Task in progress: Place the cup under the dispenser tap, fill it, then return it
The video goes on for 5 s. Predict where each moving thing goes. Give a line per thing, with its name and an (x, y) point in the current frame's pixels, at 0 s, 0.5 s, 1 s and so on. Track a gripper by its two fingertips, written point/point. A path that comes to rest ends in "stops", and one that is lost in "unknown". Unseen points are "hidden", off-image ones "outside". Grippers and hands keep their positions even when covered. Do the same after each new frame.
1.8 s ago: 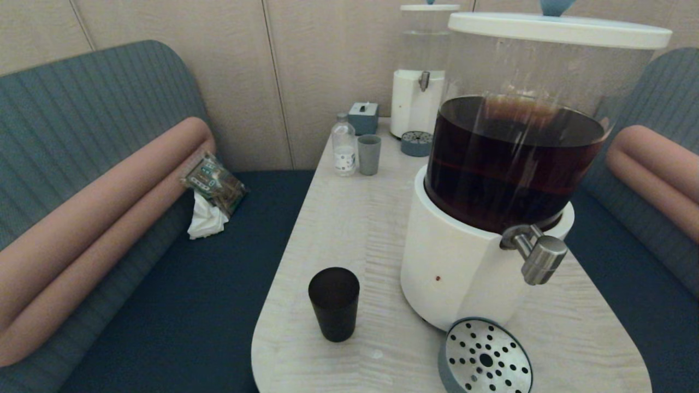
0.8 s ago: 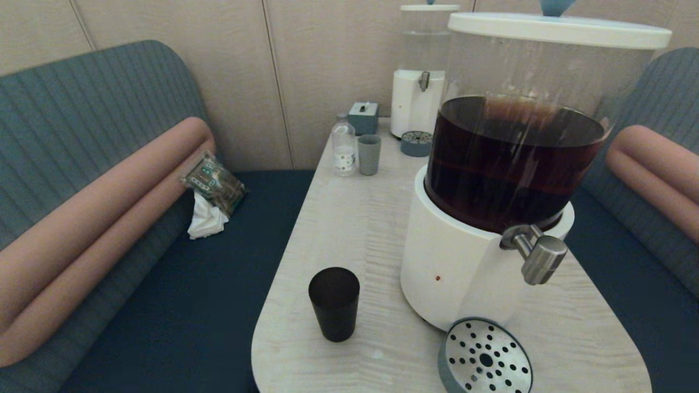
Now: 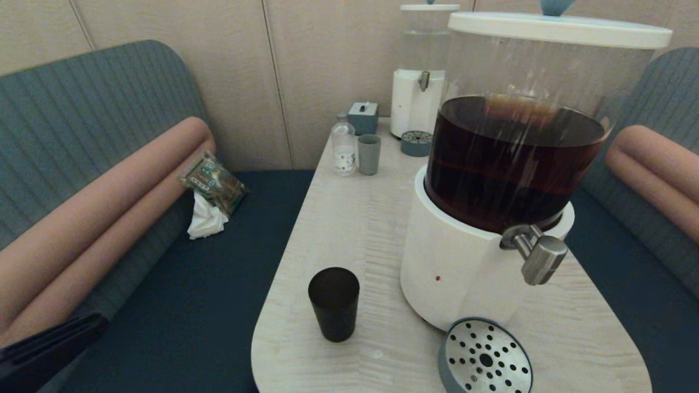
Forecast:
robot's left gripper: (97, 314)/(98, 315) (158, 297)/(159, 298) (163, 294)/(164, 295) (157, 291)/(182, 306) (189, 302)/(214, 340) (220, 294)/(239, 347) (248, 303)/(261, 363) (264, 282)/(277, 334) (295, 283)/(306, 334) (306, 280)/(318, 327) (316, 276)/(327, 320)

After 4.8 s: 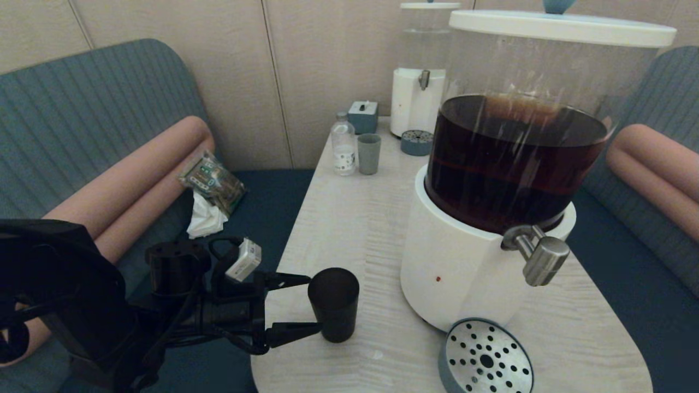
black cup: (334, 303) (336, 300) (339, 296) (340, 292) (340, 288) (330, 286) (330, 263) (384, 273) (423, 291) (453, 299) (477, 316)
robot's left gripper: (310, 277)/(322, 321) (328, 273)/(340, 318) (330, 270)/(344, 312) (332, 268)/(346, 309) (337, 277)/(346, 301) (328, 275)/(337, 302) (328, 250)/(336, 289) (384, 255)/(395, 302) (414, 274)/(428, 313) (446, 283)/(462, 320) (466, 298)/(483, 335)

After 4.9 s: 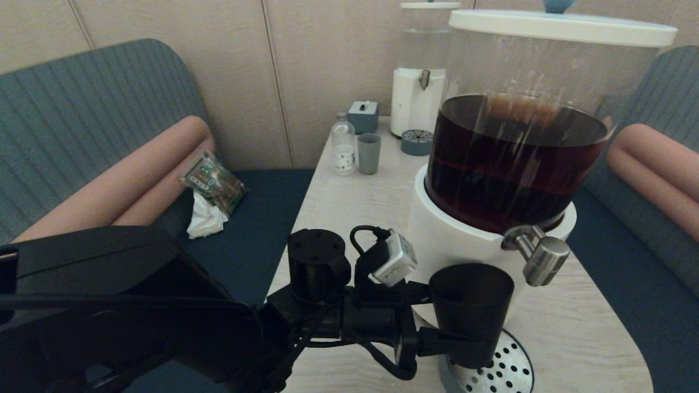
black cup: (471, 312) (490, 325) (494, 330) (493, 330) (493, 330) (493, 331) (493, 331) (494, 332) (494, 332) (506, 337) (507, 338)
robot's left gripper: (460, 295)/(477, 332) (477, 308)/(495, 346) (480, 310)/(498, 347) (482, 309)/(500, 344) (482, 308)/(499, 342) (480, 309)/(497, 343) (480, 309)/(497, 343) (479, 311)/(496, 345) (479, 312)/(495, 346) (475, 306)/(501, 358) (472, 303)/(501, 362)

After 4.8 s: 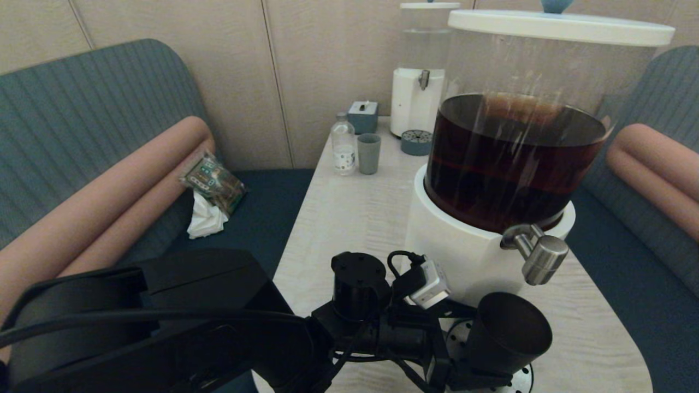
robot's left gripper: (474, 304)/(502, 360) (469, 303)/(499, 366) (452, 313)/(483, 385) (391, 296)/(424, 362) (262, 202)/(305, 227) (96, 120)/(109, 121) outside outside outside outside outside

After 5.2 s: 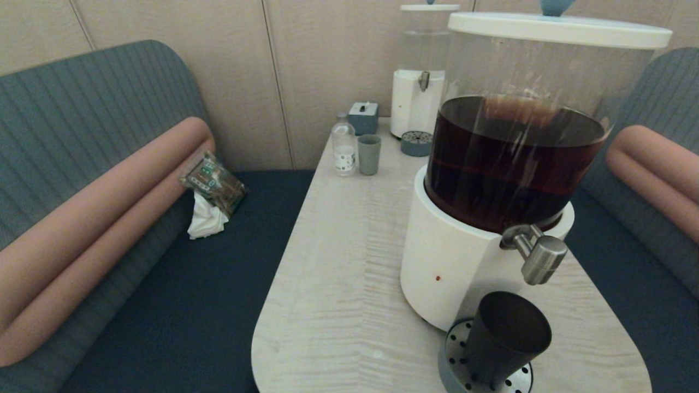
robot's right gripper: outside outside outside outside outside outside (612, 184)/(613, 184) (581, 217)/(582, 218) (573, 226)/(574, 226) (574, 232)/(575, 232) (575, 241)/(576, 240)

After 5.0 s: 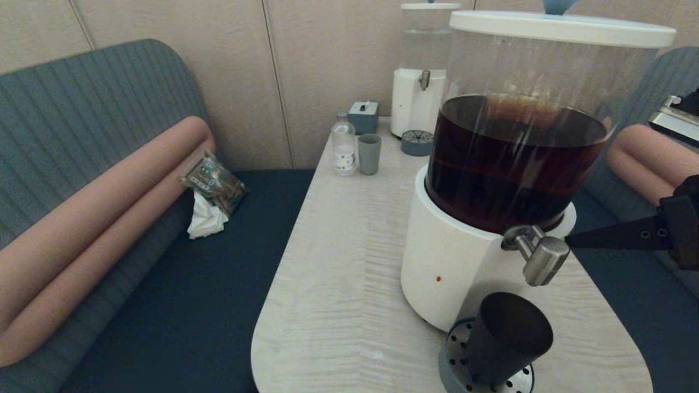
robot's right gripper: (575, 241)/(576, 240) (569, 249)/(570, 248) (563, 238)/(564, 237) (559, 234)/(560, 234) (555, 233)/(556, 232) (552, 233)/(553, 232) (546, 237)/(546, 236) (537, 230)/(537, 229) (530, 230)/(530, 229) (523, 229)/(523, 228) (517, 235)/(518, 233)

